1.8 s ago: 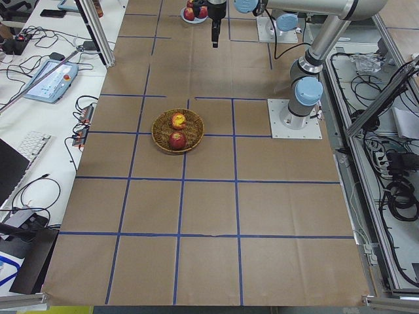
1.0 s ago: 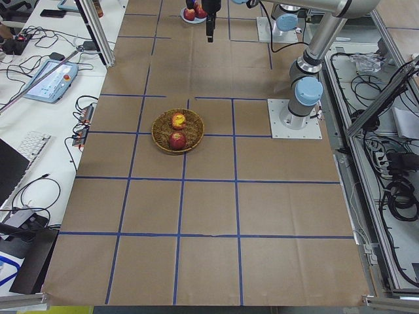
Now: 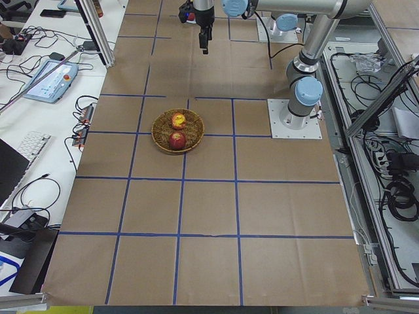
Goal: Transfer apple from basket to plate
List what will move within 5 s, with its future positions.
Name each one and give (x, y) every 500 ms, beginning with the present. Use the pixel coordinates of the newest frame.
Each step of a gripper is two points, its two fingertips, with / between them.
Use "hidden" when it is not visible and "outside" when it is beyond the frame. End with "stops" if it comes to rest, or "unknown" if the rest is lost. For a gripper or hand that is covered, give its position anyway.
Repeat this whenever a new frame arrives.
yellow-red apple: (179, 121) (179, 121) (179, 121) (179, 121) (179, 121) (180, 114) (183, 93) (186, 72) (188, 58) (189, 60) (189, 61)
robot's left gripper: (205, 55)/(209, 42) (185, 80)/(191, 67) (174, 110)/(181, 97) (175, 120)/(182, 107) (175, 126)/(181, 113) (176, 128)/(181, 118) (173, 109)/(177, 101) (182, 72)/(182, 65) (189, 64)/(189, 57) stops

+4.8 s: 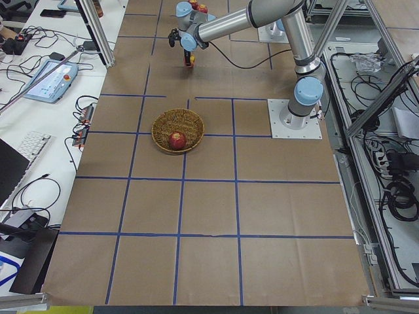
robot's left gripper: (189, 65)/(189, 59) (189, 67)/(189, 59) (188, 63)/(188, 53) (186, 52)/(188, 41) (198, 51)/(200, 38) (199, 52)/(202, 39) (198, 54)/(201, 41) (201, 50)/(205, 37) stops
robot's right gripper: outside outside outside outside outside outside (188, 23)/(190, 14) (187, 47)/(190, 37) (188, 60)/(191, 51) (189, 66)/(191, 57) (186, 64)/(188, 58)

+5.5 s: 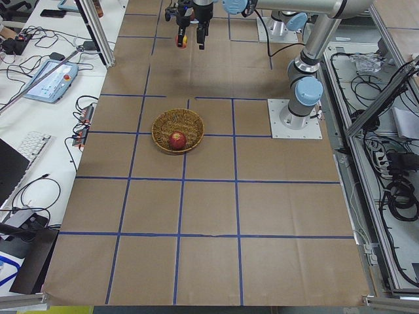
yellow-red apple: (181, 41) (186, 28) (190, 16) (192, 10) stops
robot's right gripper: (181, 45)/(182, 39) (181, 11)/(182, 5) outside (192, 0)/outside (195, 4)/outside (195, 4)/outside outside outside outside outside outside

